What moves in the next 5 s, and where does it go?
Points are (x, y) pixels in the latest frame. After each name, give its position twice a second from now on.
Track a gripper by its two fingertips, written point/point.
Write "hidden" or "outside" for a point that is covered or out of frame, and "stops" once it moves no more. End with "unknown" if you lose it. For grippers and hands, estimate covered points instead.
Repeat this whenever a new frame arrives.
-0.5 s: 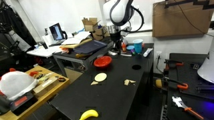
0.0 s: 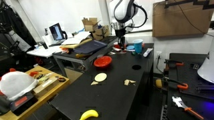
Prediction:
silver fork: (122, 50) (121, 47) (120, 45) (120, 48) (119, 51) (119, 54) (117, 55) stops
gripper: (123, 50)/(123, 50) (123, 46)/(123, 46) (120, 45)/(120, 45) (119, 49)/(119, 49) (119, 51)/(119, 52) (119, 54)/(119, 54) (118, 55)/(117, 55) stops

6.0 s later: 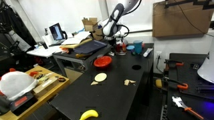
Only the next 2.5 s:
gripper: (117, 51)/(116, 55) (115, 48)/(114, 52) (113, 45)/(110, 48) (110, 43)/(107, 47) (108, 34)/(105, 38) (102, 29)/(97, 33)

